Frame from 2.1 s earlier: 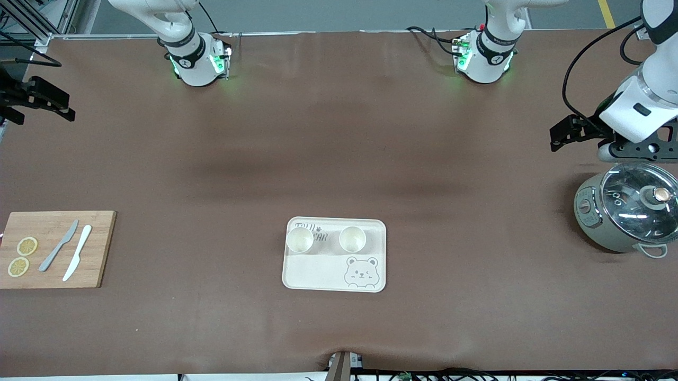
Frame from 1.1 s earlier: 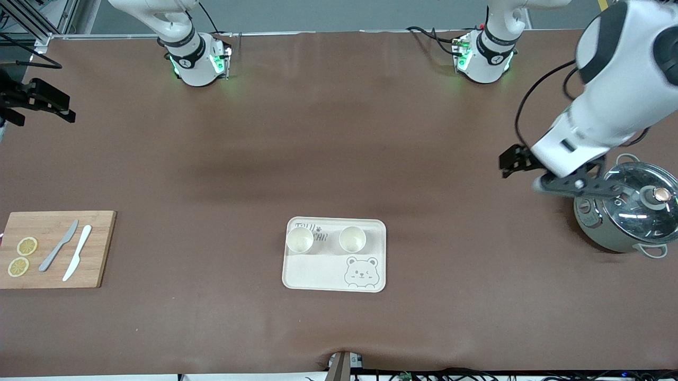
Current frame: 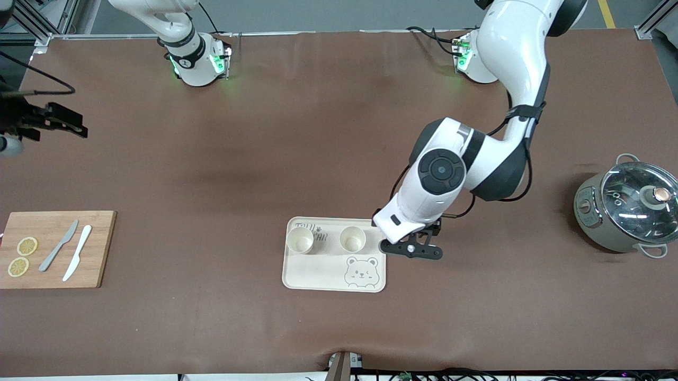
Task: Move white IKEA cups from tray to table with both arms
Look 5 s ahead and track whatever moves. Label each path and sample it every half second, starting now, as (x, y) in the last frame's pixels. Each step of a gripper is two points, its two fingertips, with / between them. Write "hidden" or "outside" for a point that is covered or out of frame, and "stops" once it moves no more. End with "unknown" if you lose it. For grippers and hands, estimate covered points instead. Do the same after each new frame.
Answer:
white cup: (300, 240) (300, 240) (300, 240) (300, 240) (300, 240) (300, 240) (300, 240) (300, 240) (300, 240) (299, 241) (281, 243)
white cup: (353, 239) (353, 239) hidden hidden hidden hidden hidden (354, 243) (379, 242) (415, 229) (443, 211)
robot's left gripper: (382, 229)/(417, 234) (359, 234)/(391, 240) (350, 238)/(380, 244) (350, 243)/(380, 248) (352, 246)/(381, 251) (355, 247)/(370, 249) (360, 247)/(361, 247) (362, 251)/(363, 251) (382, 251)/(383, 251) (428, 233)/(429, 233) (456, 216)/(458, 217)
robot's right gripper: (42, 138)/(86, 134) (67, 174)/(107, 171) (108, 204)/(142, 203) (146, 215)/(177, 219) (185, 223)/(214, 233) (212, 226)/(239, 239) (245, 228)/(270, 244) (268, 223)/(293, 238) (283, 226)/(294, 233) (291, 230)/(291, 230) (276, 234)/(276, 234)

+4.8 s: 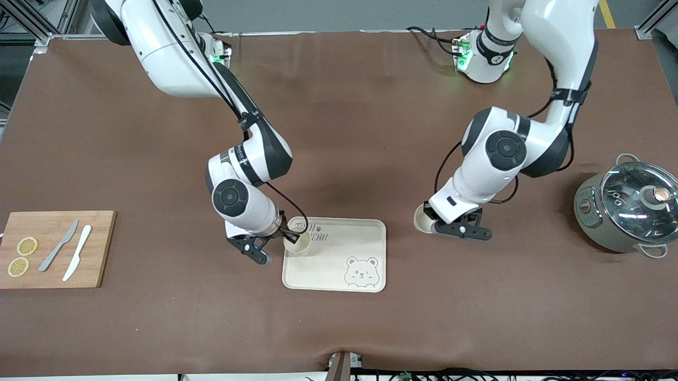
white cup: (298, 241) (261, 244) (205, 244) (174, 232) (161, 226) stops
white cup: (428, 218) (460, 203) (468, 192) (473, 185) (476, 180) (476, 176) (475, 174) (473, 173) (469, 173) stops
robot's left gripper: (438, 223)/(439, 223) (469, 210)/(471, 210) (477, 198)/(478, 198) (483, 191)/(484, 191) (485, 185)/(486, 186) (484, 182)/(486, 182) (483, 179)/(484, 179) (481, 179)/(482, 179) (473, 177)/(474, 178) (463, 177)/(481, 181) (462, 175)/(487, 180)
robot's right gripper: (288, 233)/(288, 233) (250, 237)/(250, 238) (191, 241)/(192, 241) (156, 230)/(157, 230) (146, 223)/(147, 223) (140, 222)/(147, 223) (112, 225)/(140, 226) (75, 210)/(111, 212) (48, 153)/(91, 154) (35, 114)/(81, 113) (41, 118)/(86, 114)

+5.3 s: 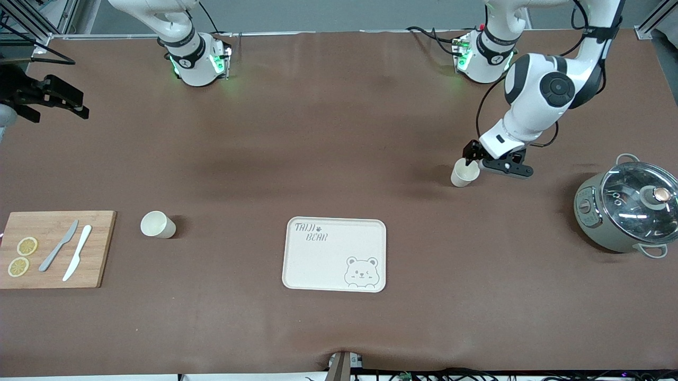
robot's left gripper: (467, 165)/(495, 171) (471, 159)/(502, 166) (487, 159)/(521, 166) (497, 162)/(533, 170) (512, 165)/(550, 172) (539, 165)/(581, 172) (546, 166)/(589, 173) (542, 170)/(585, 176) (548, 171)/(592, 176) stops

